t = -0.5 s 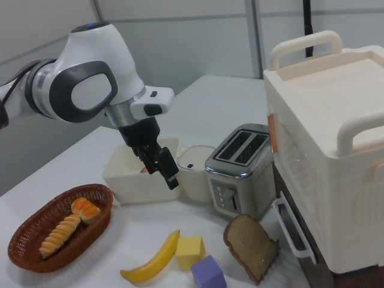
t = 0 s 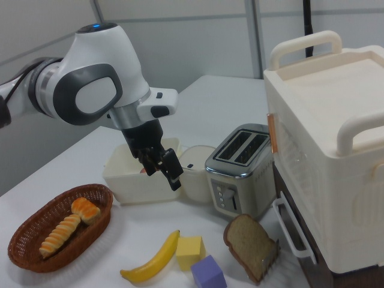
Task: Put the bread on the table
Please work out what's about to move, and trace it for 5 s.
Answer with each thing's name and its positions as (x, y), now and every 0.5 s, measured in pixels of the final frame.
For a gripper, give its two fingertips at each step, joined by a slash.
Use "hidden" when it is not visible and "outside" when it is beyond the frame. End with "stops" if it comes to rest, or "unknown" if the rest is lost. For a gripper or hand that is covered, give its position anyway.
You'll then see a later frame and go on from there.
gripper: (177, 187)/(155, 174) (173, 185)/(153, 170) (173, 183)/(153, 167) (153, 192)/(132, 179) (120, 190)/(97, 182) (94, 189)/(70, 185) (81, 202)/(56, 202) (78, 210)/(53, 213) (75, 215)/(50, 219) (74, 214)/(50, 217) (73, 221)/(52, 221)

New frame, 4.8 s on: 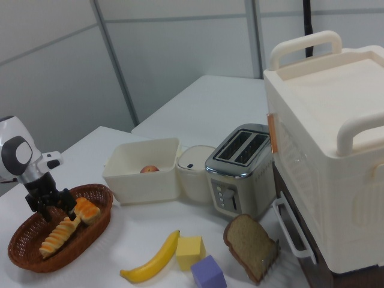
long striped bread roll: (60, 236) (61, 236) (62, 237) (63, 235) (63, 223) (63, 211) (81, 209) (113, 215) (145, 221) (159, 220) (168, 216)
gripper: (73, 219)/(51, 220) (74, 223)/(53, 223) (76, 228)/(55, 228) (69, 232)/(65, 232) (71, 229)/(69, 228) (67, 207)/(65, 207) (92, 190)/(90, 190) (129, 189)/(127, 188) (136, 196)/(134, 195) (142, 196)/(125, 190) (171, 183)/(155, 173)

